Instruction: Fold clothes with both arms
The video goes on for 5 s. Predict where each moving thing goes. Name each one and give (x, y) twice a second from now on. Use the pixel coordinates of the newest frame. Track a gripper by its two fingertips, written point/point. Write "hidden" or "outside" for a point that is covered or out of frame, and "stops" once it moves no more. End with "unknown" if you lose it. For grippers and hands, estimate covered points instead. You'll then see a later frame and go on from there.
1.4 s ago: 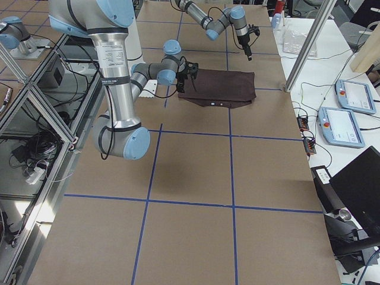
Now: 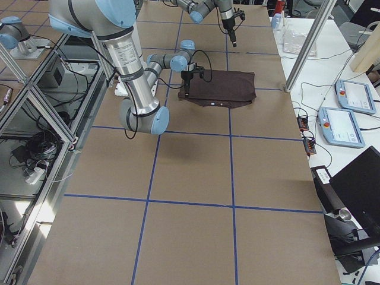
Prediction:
robot's left gripper: (232, 42)/(234, 47) (232, 42)/(234, 47) (231, 42)/(234, 47) (231, 43)/(233, 48) (230, 44)/(232, 50) (229, 44)/(232, 50) (225, 45)/(227, 51) (200, 55)/(203, 60) (187, 64)/(191, 70) (185, 67)/(189, 72) (186, 69)/(188, 72)
robot's right gripper: (186, 90)/(186, 98) (184, 93)/(184, 101) (185, 95)/(185, 103) (186, 98)/(186, 105) (187, 105)/(188, 112) (195, 97)/(196, 105) (204, 87)/(206, 96) (201, 78)/(202, 89) stops

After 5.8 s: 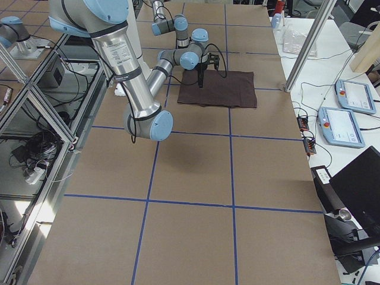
robot's right gripper: (201, 77)/(200, 87) (193, 79)/(188, 90) (187, 87)/(179, 95) (183, 92)/(174, 100) (186, 93)/(177, 101) (185, 94)/(177, 102) (184, 94)/(176, 102) (184, 94)/(175, 102) (183, 95)/(176, 101) (184, 96)/(178, 101) (184, 96)/(181, 99)

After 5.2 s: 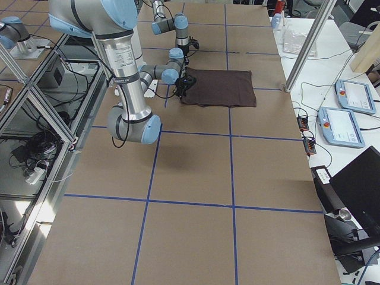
dark brown shirt: (217, 87) (217, 87) (210, 85) (205, 83) (207, 83) (210, 82) (213, 82) (216, 82) (219, 83) stops
robot's left gripper: (185, 69)/(185, 70) (185, 69)/(185, 69) (178, 63)/(178, 63) (166, 59)/(166, 59) (175, 56)/(175, 56) (192, 53)/(192, 54) (204, 56)/(204, 57) (216, 60)/(217, 60) (231, 51)/(234, 55) (234, 43)/(237, 49) (239, 16)/(238, 22)
robot's right gripper: (184, 96)/(181, 99) (184, 96)/(183, 96) (179, 90)/(179, 91) (171, 85)/(170, 85) (185, 80)/(185, 81) (205, 78)/(204, 78) (215, 77)/(215, 78) (227, 84)/(227, 84) (245, 86)/(241, 92) (257, 90)/(253, 101) (260, 114)/(262, 127)

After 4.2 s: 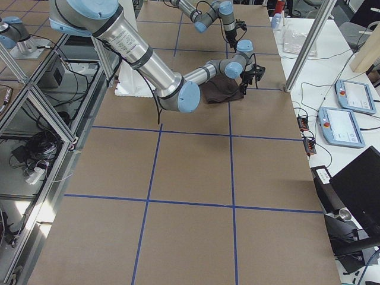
robot's left gripper: (232, 48)/(236, 54) (236, 34)/(238, 40) (239, 3)/(236, 10) outside outside outside stops
robot's right gripper: (250, 85)/(245, 95) (260, 100)/(258, 111) (255, 126)/(259, 141) (234, 162)/(239, 181) (221, 174)/(226, 195) (217, 180)/(220, 201) (211, 185)/(213, 206) (206, 180)/(204, 202) (203, 174)/(201, 196) stops

